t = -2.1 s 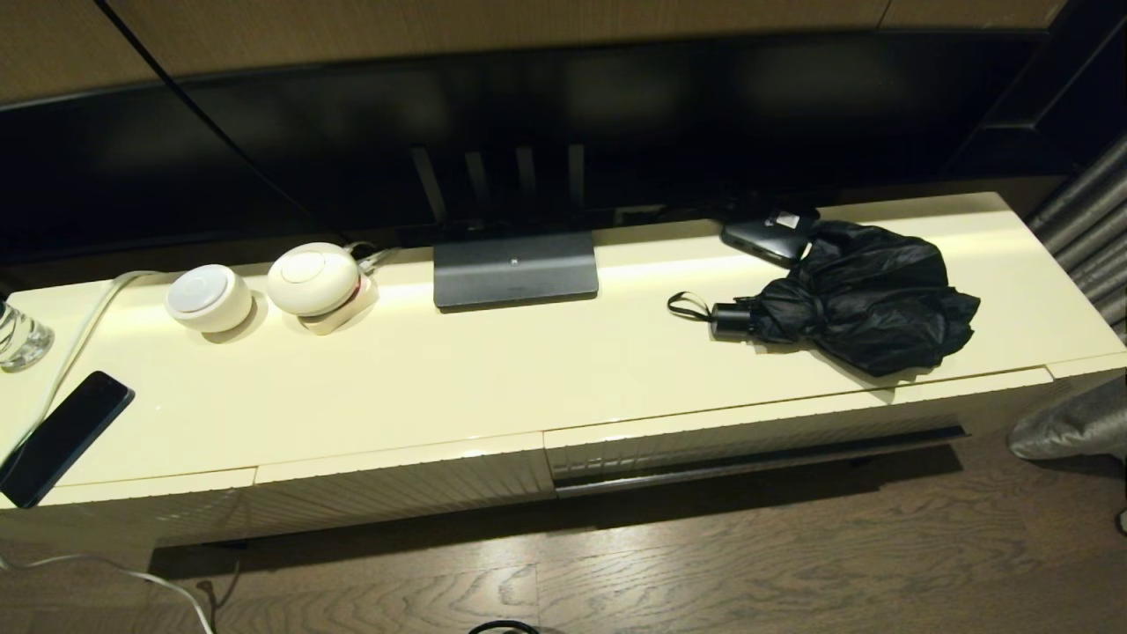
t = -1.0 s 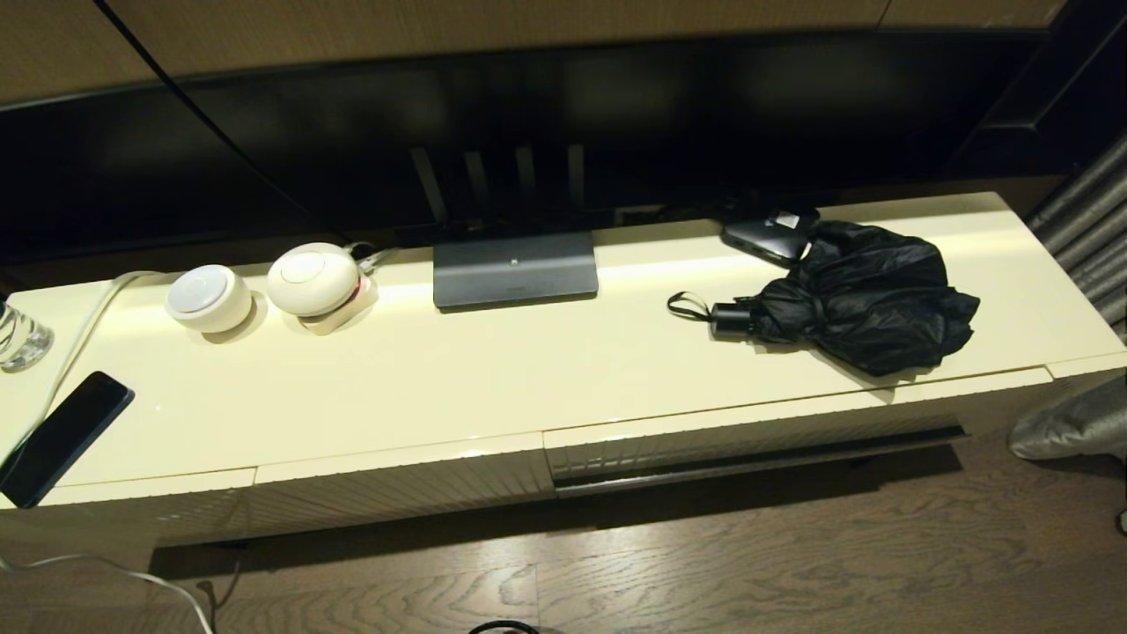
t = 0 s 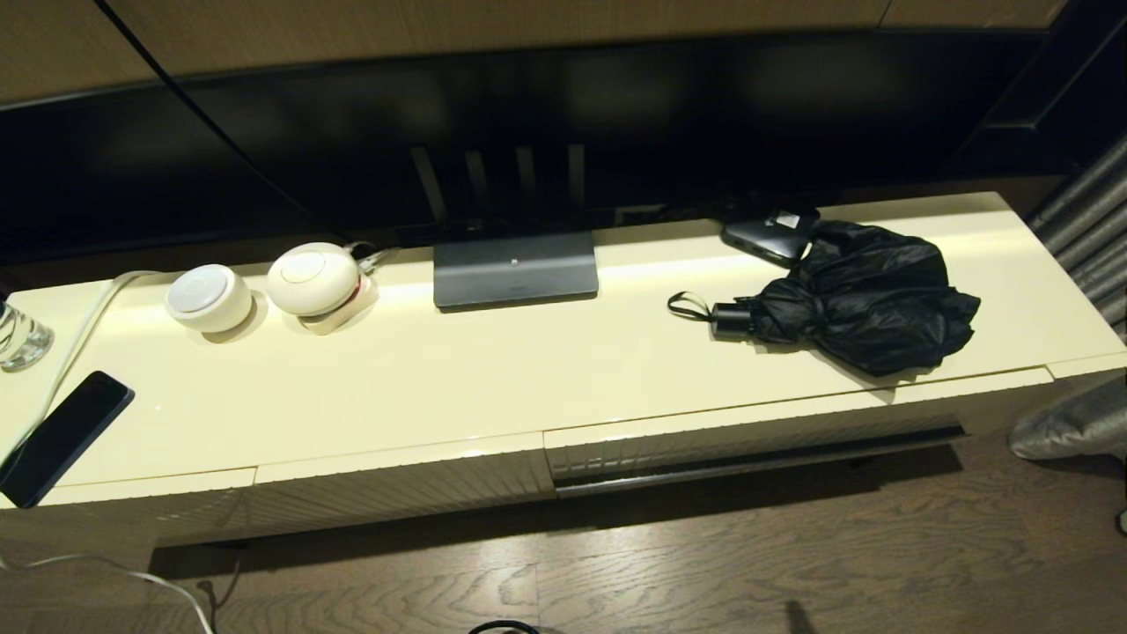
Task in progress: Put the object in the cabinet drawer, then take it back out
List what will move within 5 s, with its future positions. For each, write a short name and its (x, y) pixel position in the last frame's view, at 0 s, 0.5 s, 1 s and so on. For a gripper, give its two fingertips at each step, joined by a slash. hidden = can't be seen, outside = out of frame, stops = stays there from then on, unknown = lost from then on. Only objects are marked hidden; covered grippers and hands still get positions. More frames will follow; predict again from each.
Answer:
right gripper: outside (1034, 435)/(1039, 426) (961, 499)/(964, 489) (888, 546)/(888, 535) (837, 571)/(835, 559) (818, 590)/(812, 564) (814, 615)/(798, 558) (815, 625)/(790, 544) (799, 598)/(775, 516) (781, 566)/(762, 490) (771, 539)/(754, 468)

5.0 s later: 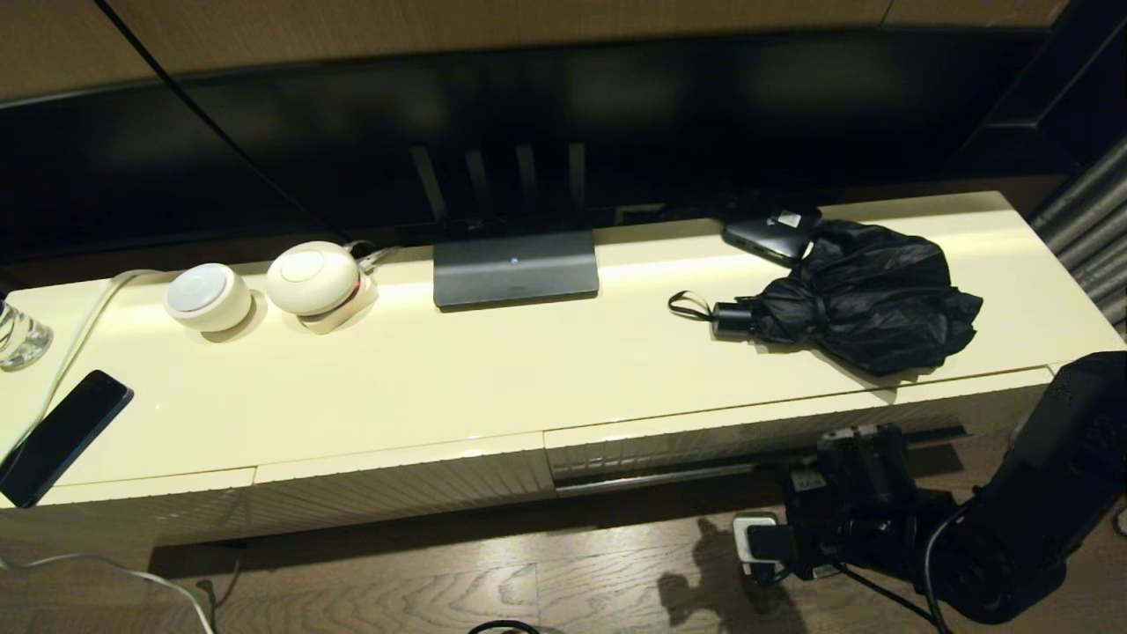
cream cabinet drawer: (775, 377) (775, 377) (775, 377) (775, 377) (778, 385) (787, 410) stops
right gripper: (771, 539)/(754, 468) (766, 524)/(749, 457) (763, 508)/(752, 465) (761, 493)/(756, 474) (763, 499)/(760, 488) (772, 523)/(768, 512) (774, 531)/(769, 515) (784, 550)/(767, 495) (801, 572)/(780, 498) (851, 578)/(841, 541) (886, 568)/(883, 554)

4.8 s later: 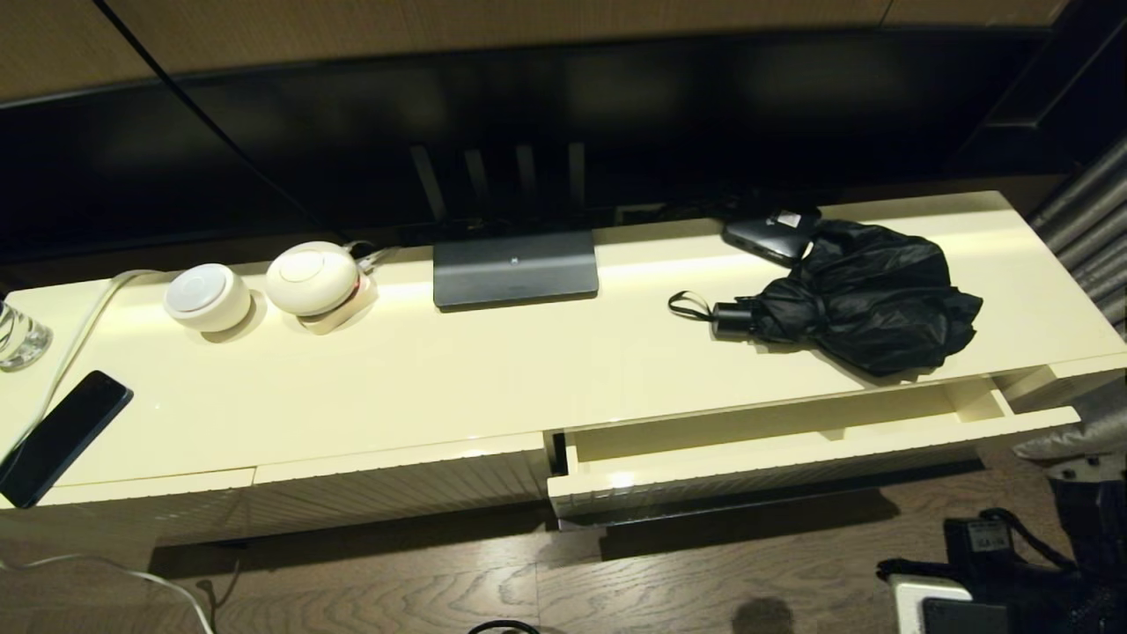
cream cabinet drawer: (789, 414) (789, 414) (789, 414) (789, 414) (789, 414) (789, 414) (790, 418) (792, 426) (799, 444) (806, 463) (812, 484)
right gripper: (880, 581)/(877, 567) (895, 548)/(891, 535) (899, 513)/(895, 501) (845, 472)/(842, 462) (822, 455)/(818, 446) (816, 449)/(813, 440) (812, 452)/(808, 443) (809, 464)/(805, 455) (813, 490)/(809, 481) (818, 517)/(814, 508) (826, 547)/(822, 538)

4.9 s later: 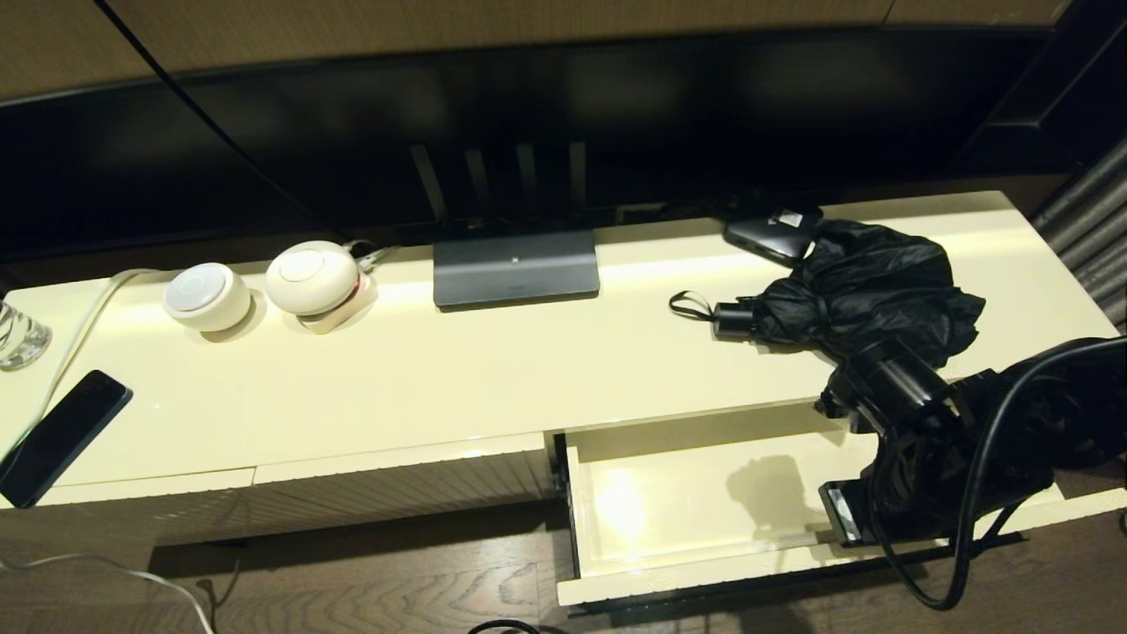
cream cabinet drawer: (812, 483) (817, 496) (823, 510) stops
right gripper: (826, 544)/(822, 535) (826, 564)/(822, 555) (828, 585)/(825, 577) (833, 591)/(829, 583) (831, 541)/(828, 532) (858, 493)/(854, 482) (867, 435)/(864, 424) (875, 376)/(873, 364) (856, 339)/(856, 319) (859, 358)/(851, 278) (889, 383)/(869, 273)

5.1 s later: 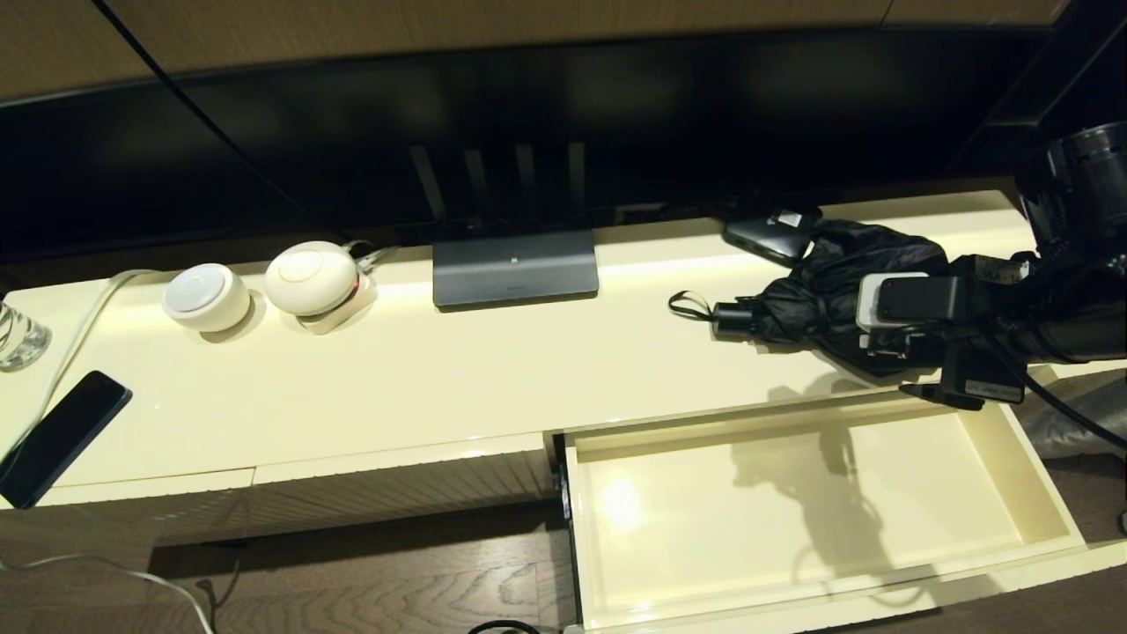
black folded umbrella: (852, 303) (852, 303) (850, 303) (844, 303) (838, 302) (836, 305) (848, 312) (870, 320) (885, 431) (865, 478) (848, 501)
right gripper: (898, 389)/(875, 275) (882, 385)/(861, 275) (842, 357)/(828, 268) (821, 341)/(811, 280) (816, 330)/(810, 291) (814, 325)/(811, 300) (832, 329)/(828, 305) (868, 338)/(865, 313) (904, 449)/(900, 423) (878, 490)/(875, 465) (859, 518)/(852, 473)

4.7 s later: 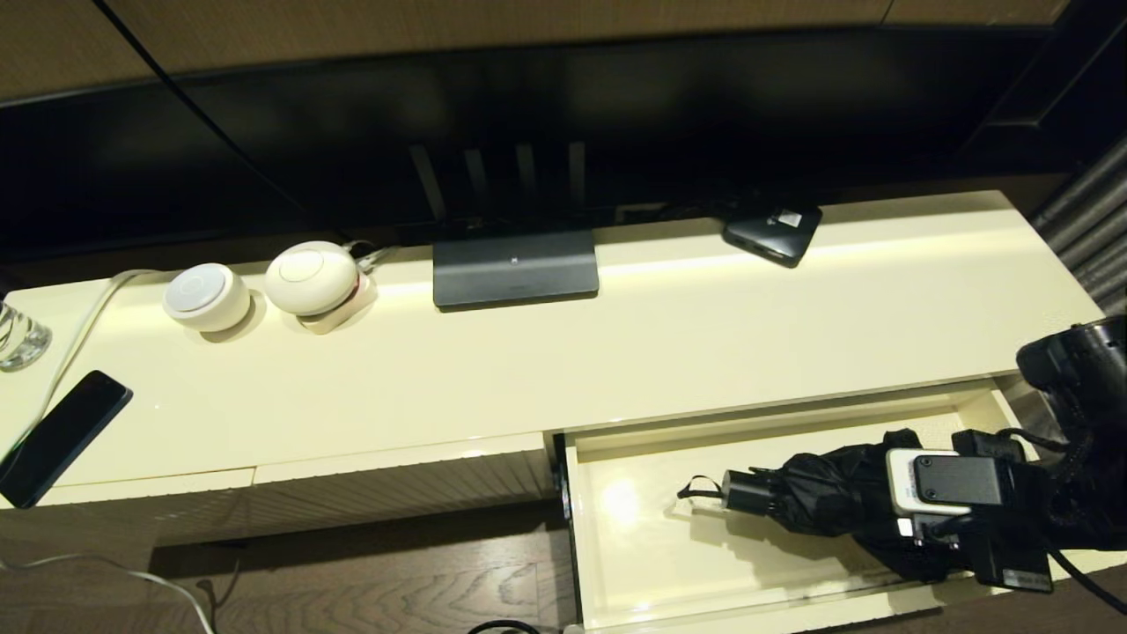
black folded umbrella: (856, 500) (842, 501) (829, 502) (829, 502) (829, 502) (829, 502) (829, 502) (829, 502) (827, 498) (824, 493) (820, 485)
right gripper: (866, 509)/(863, 484) (853, 526)/(842, 463) (842, 541)/(824, 443) (885, 525)/(864, 425) (937, 560)/(923, 488) (938, 629)/(932, 612) outside outside outside outside (822, 616)/(818, 604)

